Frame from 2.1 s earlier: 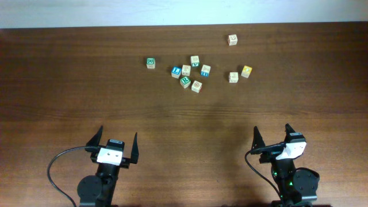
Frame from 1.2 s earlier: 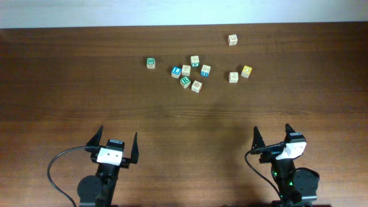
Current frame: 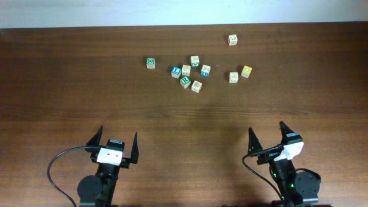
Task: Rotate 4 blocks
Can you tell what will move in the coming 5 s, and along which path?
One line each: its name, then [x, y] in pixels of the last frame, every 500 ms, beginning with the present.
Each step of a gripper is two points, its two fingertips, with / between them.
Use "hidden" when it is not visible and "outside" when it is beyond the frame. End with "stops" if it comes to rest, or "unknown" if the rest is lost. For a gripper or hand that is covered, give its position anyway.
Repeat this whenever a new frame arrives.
wooden block with green V side: [195, 61] [195, 61] [195, 61] hidden hidden hidden hidden hidden [197, 134] [195, 139] [195, 139]
robot's right gripper: [251, 128]/[279, 122] [254, 99]/[286, 88] [230, 40]/[255, 35] [188, 50]/[208, 46] [181, 59]/[198, 56] [192, 59]/[200, 58] [195, 53]/[201, 52] [202, 85]/[210, 84] [193, 129]/[202, 128] [185, 85]/[200, 86] [192, 87]/[205, 90]

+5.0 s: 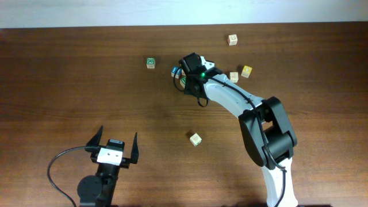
green R block: [185, 82] [185, 82] [185, 82] hidden hidden hidden hidden [171, 124] stops
wooden block with blue side: hidden hidden hidden hidden hidden hidden hidden [205, 71] hidden hidden [201, 90]
robot's right gripper: [192, 87]/[205, 90] [200, 89]/[206, 90] [206, 123]/[214, 122] [203, 130]/[217, 127] [177, 77]/[193, 76] [182, 83]/[190, 82] [181, 105]/[187, 104] [165, 130]/[179, 127] [190, 68]/[206, 68] [203, 71]/[209, 72] [194, 97]/[199, 97]

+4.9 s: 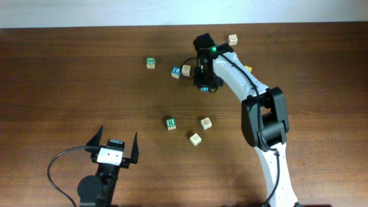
wooden block with blue side: [204, 86] [190, 106] [183, 118] [183, 118] [182, 118] [182, 119] [182, 120] [182, 119] [180, 120] [178, 121] [176, 121]
robot's right gripper: [199, 88]/[205, 88] [175, 116]/[182, 115] [178, 125]/[190, 123] [187, 85]/[202, 83] [192, 113]/[204, 109] [190, 136]/[201, 132] [190, 141]/[198, 138] [191, 121]/[195, 120] [188, 113]/[193, 112] [185, 116]/[189, 115] [180, 120]/[190, 118]

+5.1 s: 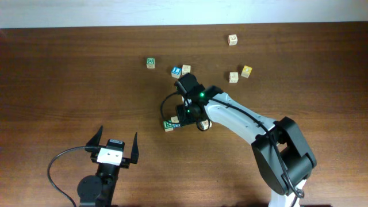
wooden block with red circular picture: [206, 124] [206, 124] [206, 124] [202, 120] hidden [190, 117] stops
robot's right gripper: [180, 119]/[191, 117] [196, 114]/[211, 111] [200, 124]/[210, 122] [198, 120]/[205, 118] [188, 117]/[194, 115] [184, 119]/[196, 115] [171, 98]/[180, 94] [169, 112]/[176, 110] [172, 112]/[179, 110] [172, 114]/[180, 112] [173, 116]/[180, 114]

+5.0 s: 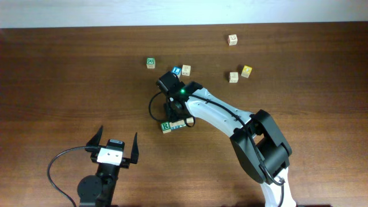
robot's right gripper: [173, 116]/[180, 114] [174, 117]/[181, 115] [178, 104]/[188, 102] [187, 105]/[189, 105] [189, 107]/[189, 107] [189, 109]/[189, 109] [189, 111]/[189, 111] stops

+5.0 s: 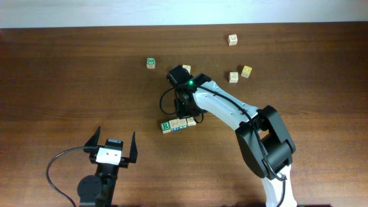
robot's left gripper: [101, 127]/[133, 132] [101, 127]/[133, 132] [101, 127]/[133, 132] [101, 127]/[132, 132] [114, 131]/[142, 137] [122, 97]/[148, 98] [127, 117]/[143, 112] [119, 119]/[135, 113] [119, 120]/[136, 113] [119, 122]/[136, 115] [124, 133]/[140, 125]
robot's right gripper: [188, 113]/[188, 113] [190, 82]/[193, 82] [196, 53]/[201, 52] [246, 83]/[256, 81] [233, 97]/[237, 97] [227, 96]/[229, 96] [212, 106]/[213, 106] [199, 110]/[200, 110] [194, 116]/[195, 115] [194, 117]/[194, 117] [191, 120]/[191, 120]

